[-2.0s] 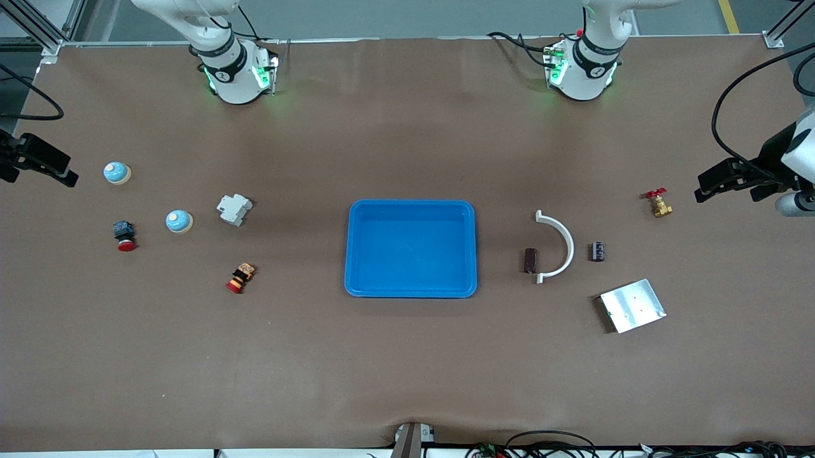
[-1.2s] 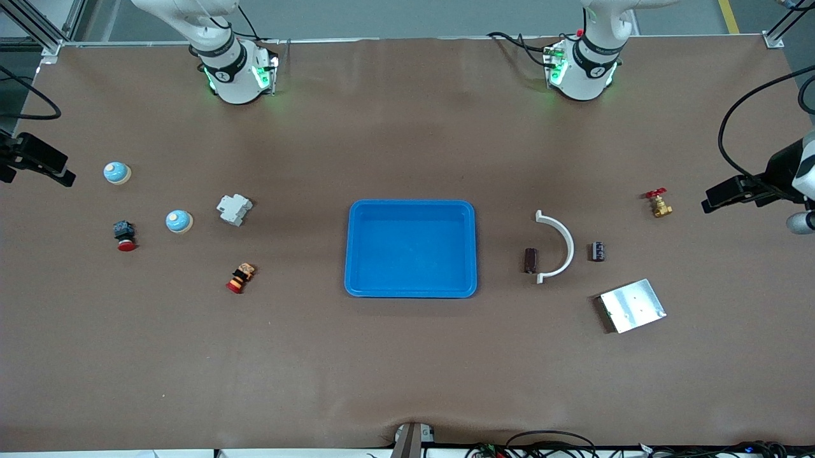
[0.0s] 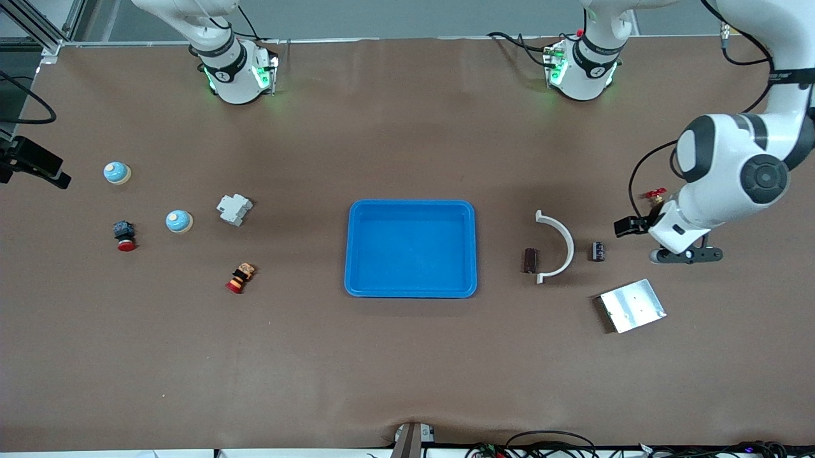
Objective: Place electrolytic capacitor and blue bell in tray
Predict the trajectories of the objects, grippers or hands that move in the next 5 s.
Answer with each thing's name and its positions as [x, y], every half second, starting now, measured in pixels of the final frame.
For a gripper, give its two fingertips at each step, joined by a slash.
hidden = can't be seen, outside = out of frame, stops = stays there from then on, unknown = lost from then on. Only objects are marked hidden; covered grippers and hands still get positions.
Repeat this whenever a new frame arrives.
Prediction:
blue bell: [180, 221] [180, 221] [180, 221] [180, 221] [180, 221] [180, 221] [180, 221] [180, 221] [180, 221] [187, 220] [208, 218]
short black electrolytic capacitor: [597, 252] [597, 252] [597, 252] [597, 252] [597, 252] [597, 252] [598, 251] [586, 245] [538, 231] [496, 223] [478, 228]
robot's left gripper: [619, 234]/[656, 233] [603, 237]/[637, 237] [595, 241]/[628, 241] [592, 247]/[624, 248] [589, 250]/[621, 250] [596, 251]/[608, 251] [596, 253]/[608, 254] [592, 244]/[604, 243] [538, 232]/[550, 229] [485, 224]/[496, 219] [460, 234]/[471, 228]
robot's right gripper: [13, 179]/[67, 184] [17, 188]/[69, 194] [30, 204]/[80, 206] [65, 214]/[108, 214] [85, 225]/[123, 224] [113, 223]/[148, 222] [129, 222]/[163, 221] [147, 220]/[179, 219] [161, 224]/[192, 224] [167, 226]/[191, 226] [175, 226]/[196, 225]

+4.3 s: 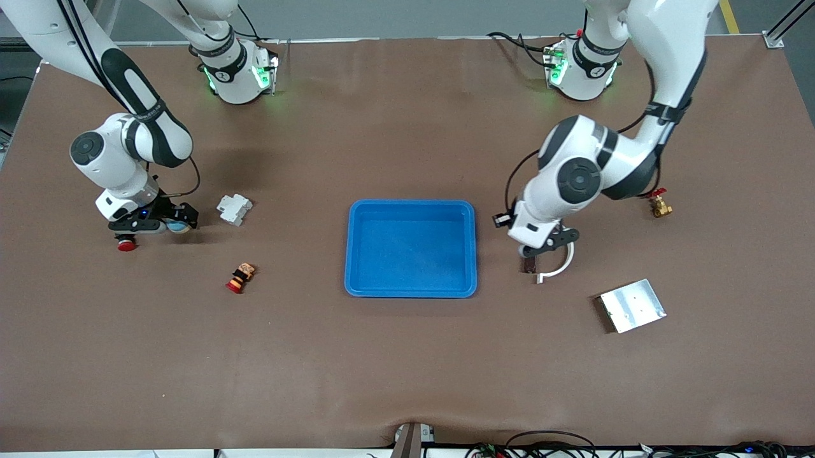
blue bell: [180, 221] [201, 219] [222, 216] [245, 214] [312, 227] [353, 238] [373, 236] [383, 233] [388, 230] [388, 230] hidden
short black electrolytic capacitor: [502, 221] [484, 226] [467, 232] [450, 237] [448, 236] [445, 235] [441, 232] [437, 229] [434, 226] [436, 226] [443, 223]
robot's left gripper: [503, 222]/[515, 217] [465, 233]/[476, 227] [453, 234]/[463, 228] [453, 235]/[463, 229] [451, 233]/[460, 227] [450, 234]/[460, 228] [447, 231]/[457, 225] [439, 224]/[449, 218] [439, 223]/[450, 215] [439, 226]/[466, 207] [481, 230]/[513, 216]
robot's right gripper: [163, 225]/[193, 225] [170, 227]/[191, 227] [181, 222]/[203, 222] [237, 215]/[260, 220] [308, 223]/[329, 233] [343, 237]/[362, 248] [366, 229]/[385, 241] [370, 228]/[389, 239] [376, 228]/[394, 239] [372, 225]/[398, 242] [370, 230]/[398, 248]

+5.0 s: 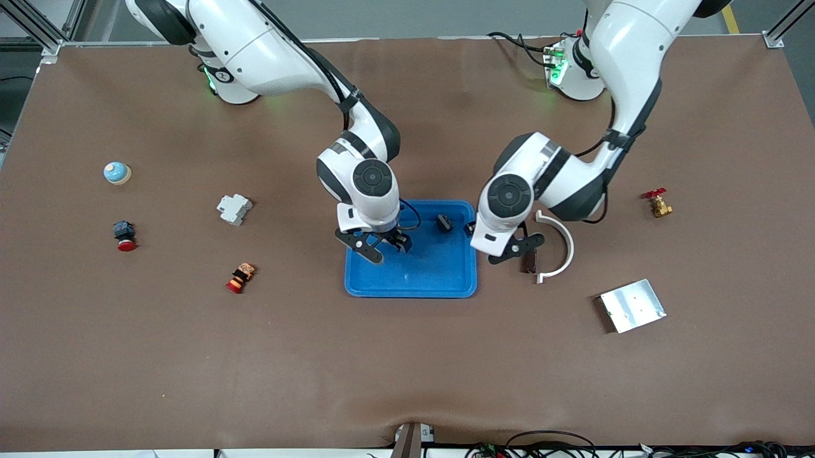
dark brown electrolytic capacitor: [530, 261] hidden hidden hidden hidden hidden [514, 261] [492, 263] [461, 262] [454, 263] [447, 264]
robot's left gripper: [478, 230]/[510, 215] [514, 240]/[551, 235] [520, 251]/[555, 250] [511, 257]/[545, 257] [515, 260]/[543, 259] [524, 260]/[534, 260] [523, 265]/[534, 263] [493, 264]/[503, 260] [461, 260]/[469, 252] [442, 256]/[449, 248] [442, 260]/[449, 252]
robot's right gripper: [371, 230]/[398, 248] [341, 236]/[372, 253] [257, 233]/[296, 248] [195, 220]/[239, 229] [137, 213]/[181, 217] [111, 176]/[154, 178] [75, 166]/[114, 164] [69, 161]/[106, 157] [78, 163]/[114, 159] [88, 169]/[122, 165] [98, 166]/[130, 163]

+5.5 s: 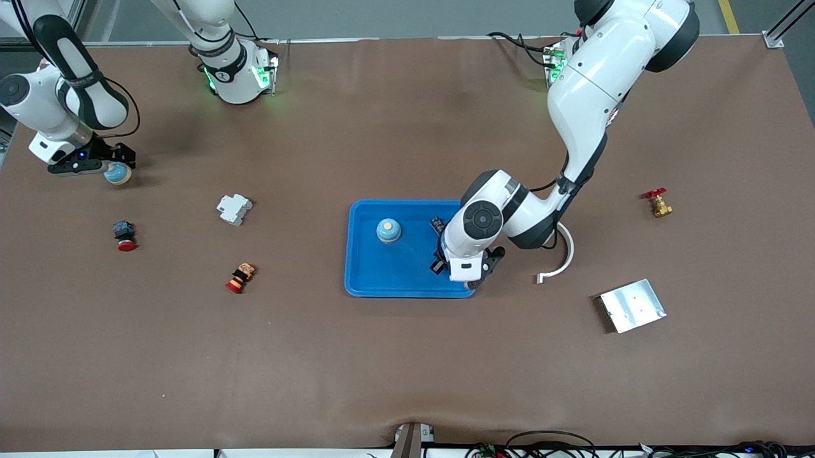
blue bell: [117, 173] [120, 173] [119, 176] [106, 189] [84, 208] [98, 230] [157, 244] [222, 245] [285, 242] [336, 262] [358, 267]
robot's left gripper: [440, 263]/[448, 254] [430, 282]/[451, 257] [471, 264]/[498, 237] [546, 233]/[583, 212] [613, 215]/[654, 206] [633, 229]/[672, 226] [649, 244]/[690, 243] [700, 212]/[748, 209] [703, 194]/[753, 192] stops
robot's right gripper: [99, 168]/[131, 165] [107, 174]/[137, 170] [111, 176]/[133, 173] [113, 189]/[134, 184] [74, 209]/[97, 202] [84, 230]/[109, 224] [144, 243]/[169, 242] [221, 238]/[246, 242] [279, 235]/[302, 243] [329, 254]/[350, 266] [351, 259]/[370, 271]

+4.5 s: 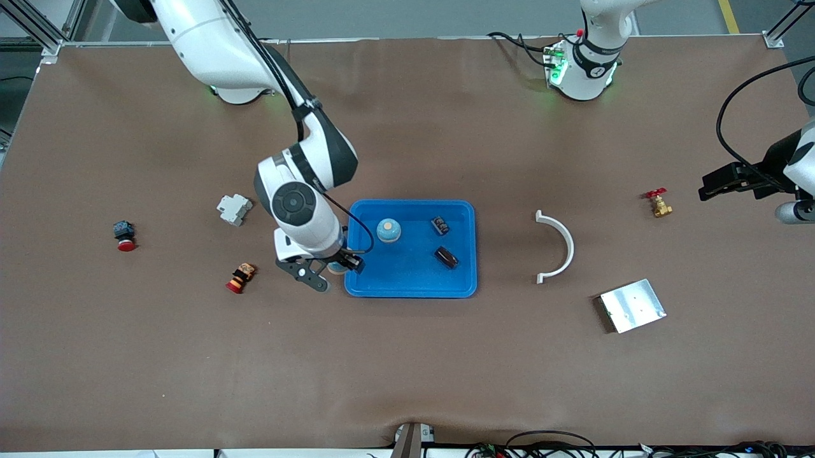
blue bell: [339, 263] [359, 267] [370, 267] [380, 267] stops
robot's left gripper: [702, 196]/[753, 194] [700, 197]/[750, 196] [698, 198]/[748, 197] [690, 200]/[742, 198] [694, 200]/[745, 198] [689, 199]/[741, 198] [696, 197]/[749, 196] [695, 190]/[747, 189] [689, 184]/[740, 183] [686, 191]/[738, 189] [682, 201]/[733, 198]
robot's right gripper: [332, 254]/[353, 266] [352, 259]/[371, 271] [368, 260]/[385, 273] [375, 258]/[392, 271] [377, 258]/[395, 271] [377, 258]/[397, 272] [371, 258]/[396, 276] [356, 261]/[384, 279] [345, 266]/[375, 282] [321, 281]/[354, 293] [249, 301]/[286, 312]

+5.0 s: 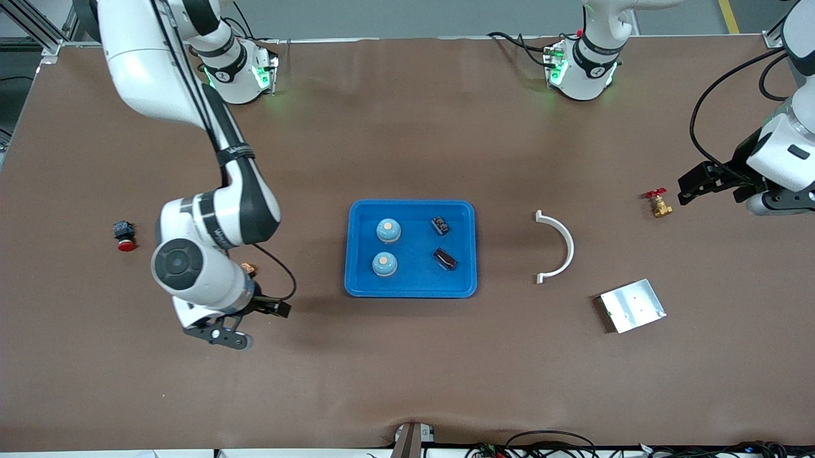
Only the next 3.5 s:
robot's right gripper: [245, 302]/[281, 312] [161, 306]/[204, 309] [89, 275]/[138, 275] [49, 231]/[101, 232] [47, 205]/[98, 206] [44, 191]/[91, 194] stops

